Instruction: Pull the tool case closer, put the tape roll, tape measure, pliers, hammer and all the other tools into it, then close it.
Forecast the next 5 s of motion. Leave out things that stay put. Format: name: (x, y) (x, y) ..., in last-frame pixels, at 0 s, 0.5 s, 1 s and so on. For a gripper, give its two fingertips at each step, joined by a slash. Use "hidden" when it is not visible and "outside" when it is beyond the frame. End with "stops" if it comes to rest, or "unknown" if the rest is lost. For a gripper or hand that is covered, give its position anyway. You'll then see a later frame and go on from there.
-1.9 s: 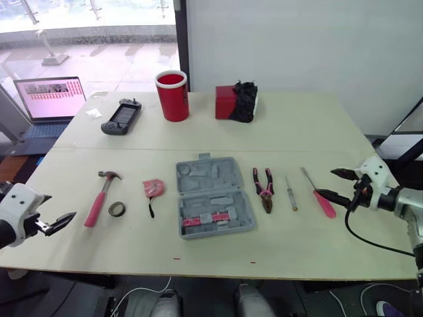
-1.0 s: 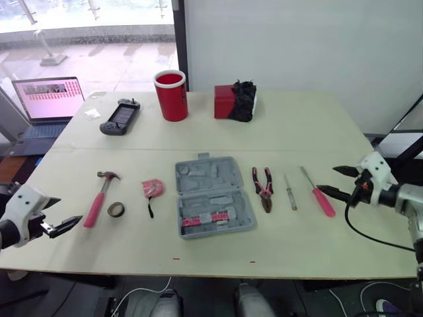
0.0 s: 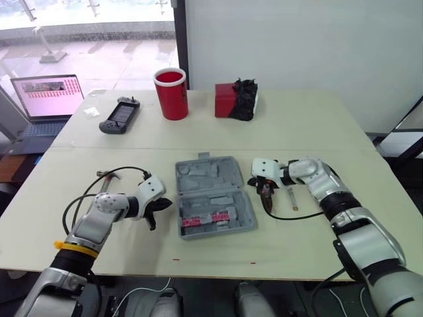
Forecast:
gray tool case: (213, 197) (212, 201) (212, 207) (216, 220) (219, 234) (220, 242) (221, 244) stops
left gripper: (167, 200)/(173, 203) (173, 198)/(178, 199) (179, 198)/(183, 199) (181, 210)/(185, 211) (181, 223)/(185, 225) (181, 231)/(184, 234) (177, 231)/(180, 236) (161, 230)/(166, 238) (107, 227)/(122, 242) (88, 227)/(109, 241) (97, 231)/(124, 238)
right gripper: (247, 183)/(256, 191) (243, 192)/(249, 196) (240, 201)/(245, 203) (245, 214)/(250, 215) (249, 226)/(253, 227) (251, 233)/(255, 235) (261, 230)/(262, 233) (281, 221)/(278, 226) (321, 200)/(314, 212) (319, 198)/(310, 215) (271, 188)/(275, 214)

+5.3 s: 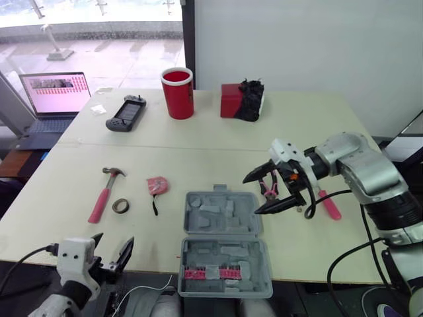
black tape roll: (120, 206) (120, 206) hidden hidden (120, 206) (120, 206) (121, 205) (141, 186) (175, 168) (189, 188) (196, 201)
left gripper: (103, 233)/(133, 236) (114, 207)/(139, 213) (117, 202)/(143, 207) (120, 197)/(147, 200) (122, 198)/(145, 201) (123, 202)/(141, 204) (124, 203)/(135, 204) (142, 183)/(148, 185) (176, 164)/(182, 169) (190, 184)/(196, 189) (198, 197)/(203, 201)
right gripper: (243, 182)/(254, 213) (237, 174)/(240, 205) (239, 178)/(241, 209) (241, 183)/(243, 214) (243, 185)/(244, 215) (243, 186)/(244, 216) (242, 186)/(243, 216) (242, 185)/(242, 215) (247, 185)/(244, 214) (255, 186)/(248, 213) (260, 189)/(251, 214)

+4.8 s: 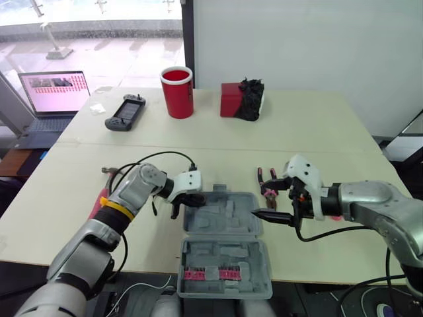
left gripper: (199, 196)/(204, 201) (198, 192)/(202, 200) (198, 188)/(200, 199) (198, 193)/(201, 200) (200, 196)/(204, 203) (123, 195)/(139, 205) (64, 212)/(89, 222) (63, 210)/(91, 218) (94, 196)/(118, 202) (126, 196)/(140, 198) (152, 199)/(158, 198)
right gripper: (260, 187)/(251, 212) (260, 189)/(251, 215) (258, 187)/(251, 213) (257, 184)/(250, 211) (257, 181)/(249, 208) (316, 192)/(303, 212) (351, 203)/(335, 218) (318, 188)/(307, 206) (270, 170)/(265, 194) (253, 175)/(248, 201) (238, 179)/(233, 207)

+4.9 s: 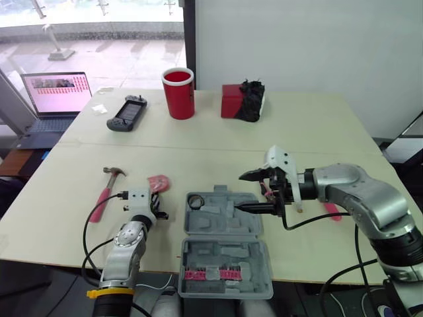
pink tape measure: (158, 184) (155, 199) (152, 213) (149, 224) (147, 234) (145, 243) (145, 243) (145, 243) (145, 242) (143, 237) (157, 221)
left gripper: (153, 195)/(158, 194) (151, 212)/(156, 211) (149, 228)/(153, 228) (146, 239)/(150, 239) (143, 251)/(147, 251) (135, 260)/(143, 264) (115, 254)/(139, 274) (124, 228)/(134, 258) (139, 227)/(141, 256) (144, 224)/(146, 250) (160, 207)/(163, 234)
right gripper: (239, 178)/(234, 206) (235, 183)/(231, 211) (232, 186)/(229, 215) (230, 187)/(228, 216) (227, 188)/(226, 217) (225, 189)/(225, 218) (224, 189)/(225, 219) (224, 188)/(224, 218) (230, 184)/(227, 213) (232, 180)/(230, 210) (227, 183)/(222, 204)

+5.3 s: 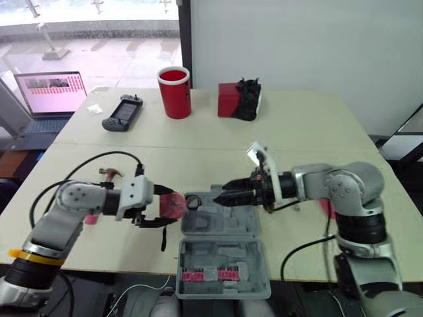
pink tape measure: (172, 206) (188, 211) (193, 209) (223, 200) (259, 214) (281, 243) (284, 244) (283, 242) (283, 238) (279, 224) (252, 200)
left gripper: (175, 192)/(178, 220) (192, 197)/(193, 226) (195, 194)/(198, 224) (181, 195)/(185, 226) (177, 198)/(181, 232) (189, 202)/(192, 239) (193, 205)/(195, 241) (193, 205)/(195, 241) (192, 205)/(194, 241) (184, 205)/(188, 240) (172, 210)/(179, 242)
right gripper: (221, 188)/(213, 200) (202, 205)/(200, 210) (192, 207)/(195, 210) (225, 200)/(228, 203) (261, 214)/(264, 216) (293, 234)/(291, 240) (301, 218)/(297, 242) (286, 222)/(285, 249) (278, 226)/(276, 251) (274, 213)/(272, 236) (246, 192)/(249, 210)

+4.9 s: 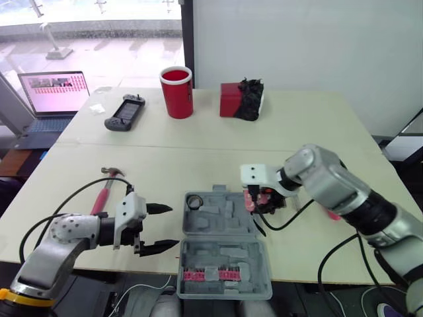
pink tape measure: (255, 199) (242, 202) (240, 202) stops
left gripper: (173, 209)/(180, 242) (168, 213)/(177, 245) (169, 210)/(178, 242) (171, 207)/(180, 239) (172, 206)/(180, 238) (173, 205)/(181, 237) (127, 204)/(143, 228) (82, 201)/(106, 217) (87, 192)/(109, 209) (106, 181)/(123, 201) (184, 162)/(184, 193)
right gripper: (249, 191)/(251, 210) (235, 195)/(238, 211) (230, 182)/(232, 204) (225, 170)/(225, 197) (232, 183)/(232, 202) (239, 196)/(238, 207) (273, 193)/(265, 205) (307, 186)/(292, 201) (319, 181)/(303, 195) (327, 183)/(309, 196) (321, 209)/(296, 225)

